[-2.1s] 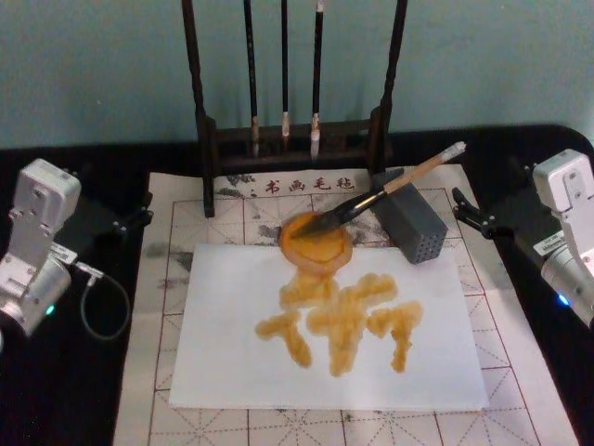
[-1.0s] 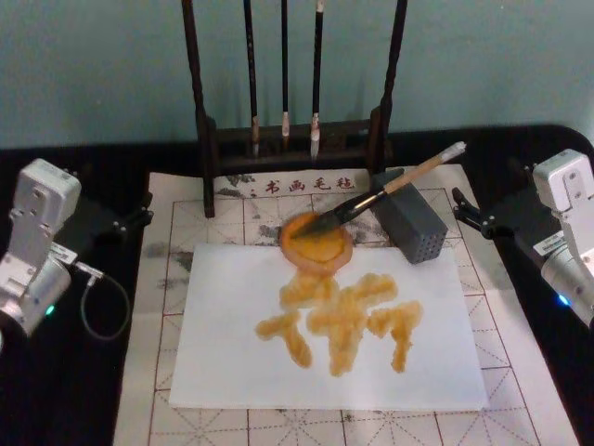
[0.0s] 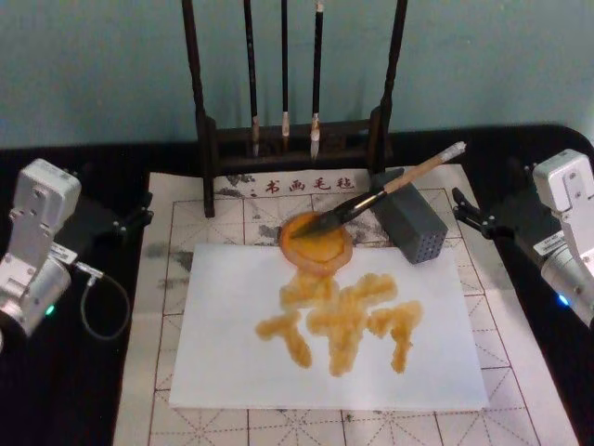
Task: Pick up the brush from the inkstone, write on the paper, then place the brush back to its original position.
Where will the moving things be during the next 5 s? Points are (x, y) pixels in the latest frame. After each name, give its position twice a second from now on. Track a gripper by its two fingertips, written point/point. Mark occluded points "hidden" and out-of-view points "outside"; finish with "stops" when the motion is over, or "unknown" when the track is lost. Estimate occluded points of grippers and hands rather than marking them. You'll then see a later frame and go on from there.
robot's right gripper: (457, 189)/(511, 159) (456, 188)/(510, 159) (449, 182)/(500, 166) (448, 169)/(488, 177) (438, 158)/(468, 181) (424, 148)/(451, 176) (415, 141)/(441, 170) (415, 140)/(440, 170) (414, 140)/(440, 170) (416, 142)/(437, 166) (423, 150)/(432, 160)

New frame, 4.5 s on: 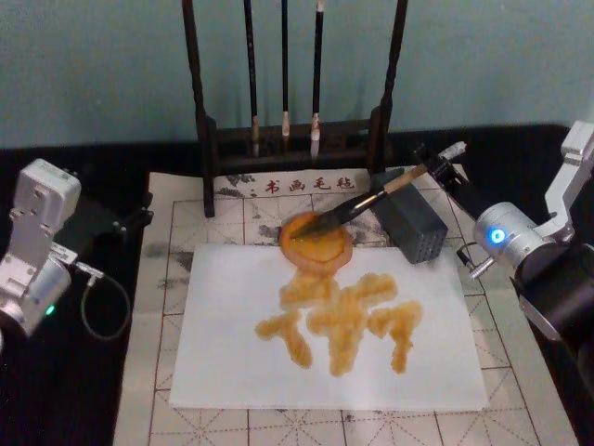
large calligraphy brush: (372, 196) (372, 196) (372, 196) (373, 194) (378, 185) (379, 176) (379, 173) (380, 168) (380, 164) (385, 159) (391, 154)
robot's right gripper: (416, 142)/(437, 166) (423, 150)/(432, 160) (425, 152)/(430, 159) (426, 150)/(431, 156) (428, 139)/(433, 145) (426, 122)/(432, 128) (423, 121)/(429, 126) (423, 112)/(430, 116) (420, 104)/(428, 108) (426, 98)/(434, 101) (433, 92)/(441, 95)

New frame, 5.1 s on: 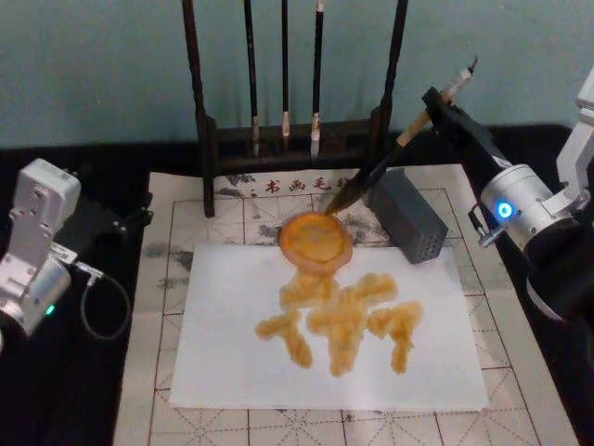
large calligraphy brush: (392, 153) (411, 175) (430, 196) (453, 212) (484, 220) (507, 225) (497, 222) (488, 222) (485, 226) (483, 233) (480, 236)
robot's right gripper: (433, 91)/(441, 95) (442, 99)/(448, 103) (467, 126)/(473, 130) (507, 154)/(513, 157) (544, 170)/(552, 172) (555, 164)/(564, 165) (537, 161)/(547, 161) (523, 163)/(534, 161) (516, 170)/(527, 167) (510, 179)/(521, 176) (506, 181)/(517, 177)

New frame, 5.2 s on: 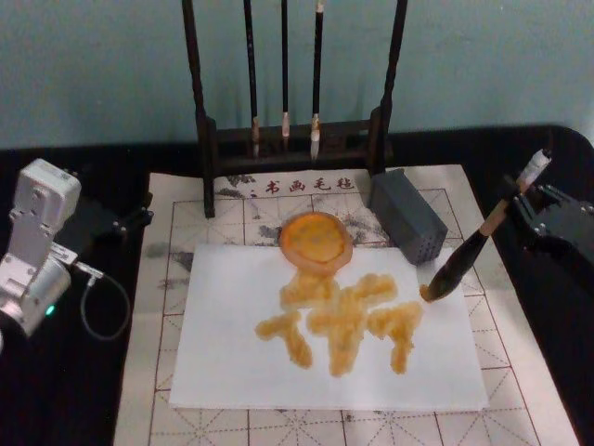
large calligraphy brush: (480, 235) (473, 229) (457, 227) (443, 226) (441, 207) (438, 169) (417, 157) (400, 167) (389, 174) (382, 179) (374, 183)
robot's right gripper: (506, 178)/(517, 174) (499, 172)/(510, 168) (481, 169)/(491, 166) (464, 169)/(474, 165) (471, 145)/(481, 142) (483, 101)/(491, 101) (465, 94)/(470, 98) (449, 109)/(454, 115) (445, 123)/(448, 130) (434, 130)/(437, 137) (424, 133)/(428, 140)

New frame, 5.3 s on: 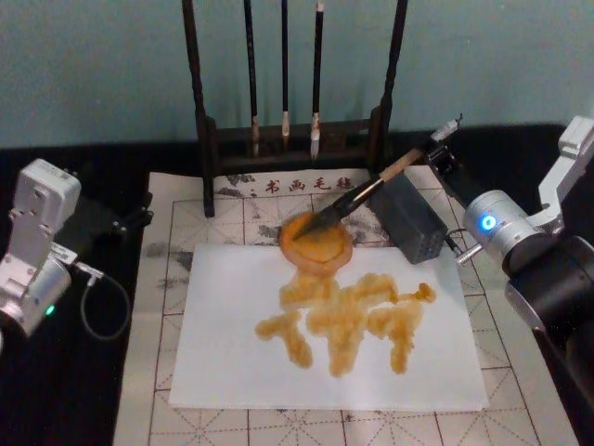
robot's right gripper: (421, 136)/(425, 143) (419, 138)/(424, 146) (419, 138)/(424, 145) (414, 130)/(427, 150) (410, 124)/(431, 158) (411, 124)/(432, 159) (427, 140)/(448, 174) (430, 149)/(459, 175) (410, 174)/(456, 179) (383, 212)/(436, 191) (381, 219)/(434, 193)

